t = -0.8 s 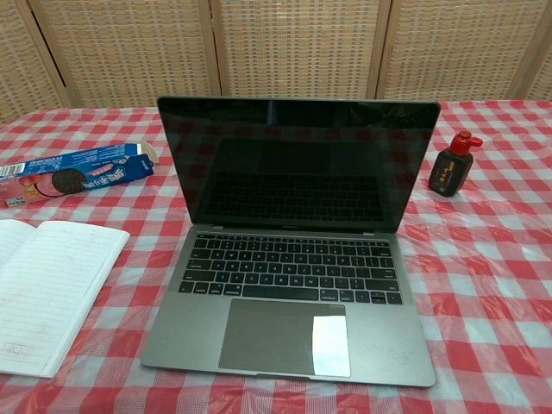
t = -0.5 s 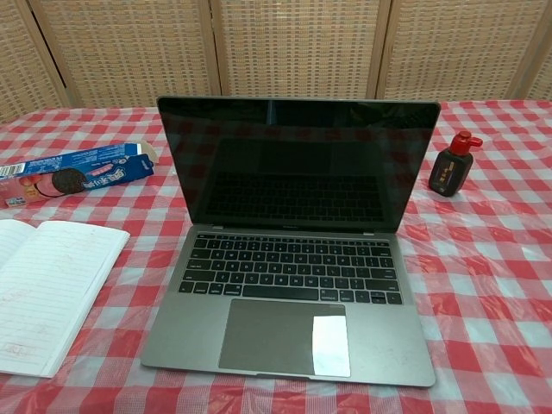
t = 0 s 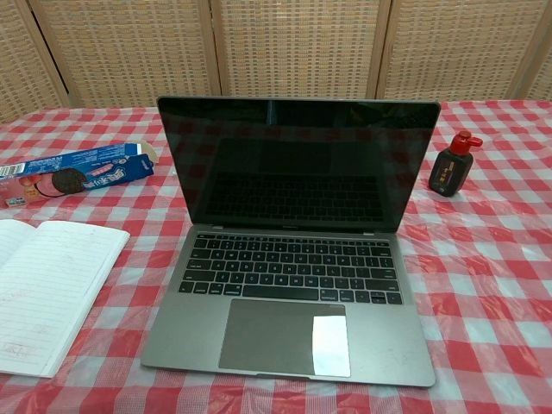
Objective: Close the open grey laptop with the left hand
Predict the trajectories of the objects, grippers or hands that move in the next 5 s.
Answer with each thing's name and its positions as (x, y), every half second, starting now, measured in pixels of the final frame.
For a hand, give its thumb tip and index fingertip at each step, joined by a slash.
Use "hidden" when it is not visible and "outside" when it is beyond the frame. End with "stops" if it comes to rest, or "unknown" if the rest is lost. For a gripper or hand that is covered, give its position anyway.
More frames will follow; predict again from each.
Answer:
grey laptop: (292, 242) (292, 242) (292, 242) (292, 242) (292, 242) (292, 242) (293, 245) (293, 256) (293, 275) (291, 294) (291, 301)
left robot hand: outside outside outside (91, 0)/(129, 0) (193, 15)/(252, 55) (238, 46)/(286, 88) (266, 64)/(299, 113) (272, 81)/(295, 142) (261, 122)/(283, 189) (241, 192)/(263, 257) (228, 251)/(244, 310)

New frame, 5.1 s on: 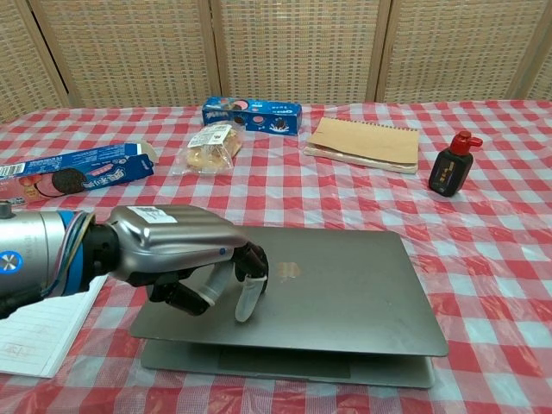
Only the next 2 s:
left robot hand: (225, 262)/(241, 320) (221, 281)/(234, 336) (220, 270)/(257, 285) (146, 238)/(195, 192) (36, 199)/(82, 99)

